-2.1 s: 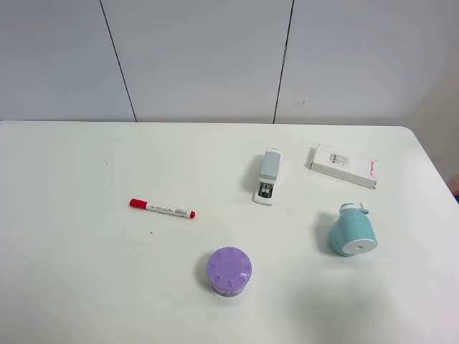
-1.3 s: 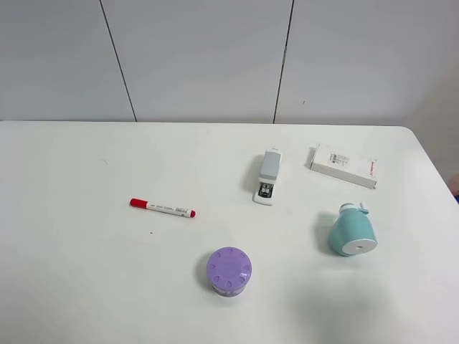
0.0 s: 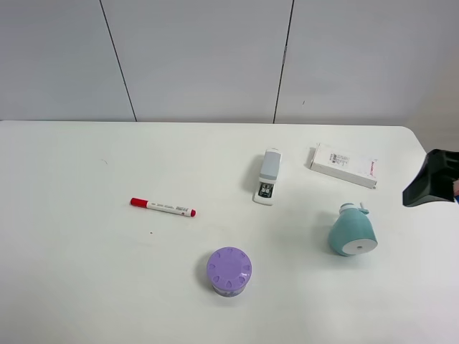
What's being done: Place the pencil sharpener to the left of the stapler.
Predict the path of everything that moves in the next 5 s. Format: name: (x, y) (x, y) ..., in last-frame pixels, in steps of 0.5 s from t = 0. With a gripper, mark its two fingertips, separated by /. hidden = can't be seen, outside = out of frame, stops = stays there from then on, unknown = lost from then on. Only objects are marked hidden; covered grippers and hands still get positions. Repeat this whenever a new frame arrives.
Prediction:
teal pencil sharpener: (353, 230) (353, 230) (353, 230) (353, 230) (353, 230) (351, 212) (349, 190) (347, 168) (307, 126) (256, 81) (228, 114)
black robot gripper: (407, 204)/(458, 202) (378, 209)/(433, 207) (350, 213)/(407, 213) (333, 233)/(389, 229) (326, 244)/(380, 241) (327, 232)/(378, 224) (331, 216)/(375, 202) (334, 200)/(373, 181) (296, 159)/(330, 137) (247, 114)/(275, 89) (221, 139)/(244, 116)

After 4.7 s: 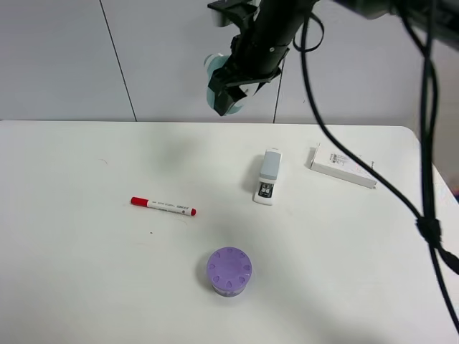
teal pencil sharpener: (229, 84) (228, 131) (229, 148) (227, 155) (227, 158) stops
black robot gripper: (221, 113)/(246, 89) (222, 153)/(243, 132) (224, 169)/(244, 148) (224, 175)/(242, 155) (224, 179)/(241, 158) (224, 180)/(241, 159) (219, 182)/(246, 157) (209, 114)/(249, 91) outside outside outside

